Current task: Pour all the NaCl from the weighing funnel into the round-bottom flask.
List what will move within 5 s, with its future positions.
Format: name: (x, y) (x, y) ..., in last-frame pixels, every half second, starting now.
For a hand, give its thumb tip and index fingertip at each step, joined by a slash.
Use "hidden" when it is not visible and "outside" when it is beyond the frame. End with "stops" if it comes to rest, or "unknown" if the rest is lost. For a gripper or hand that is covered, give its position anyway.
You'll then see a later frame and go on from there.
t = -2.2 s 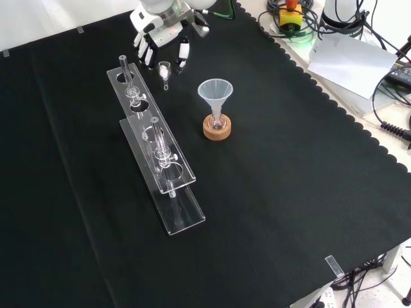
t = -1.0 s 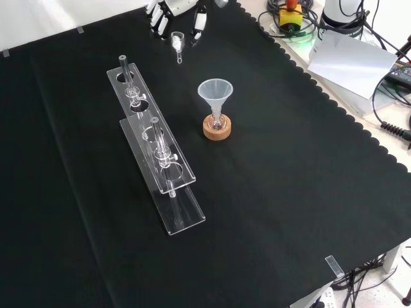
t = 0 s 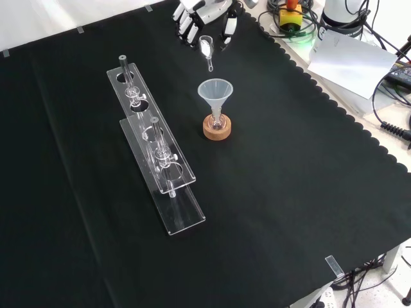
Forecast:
glass weighing funnel: (207, 50) (209, 55) (209, 59) stops
white five-fingered robot hand: (222, 49)/(193, 46) (224, 53)/(196, 52) (223, 57)/(196, 56) (222, 59)/(195, 59) (222, 59)/(194, 59) (221, 58)/(194, 59) stops

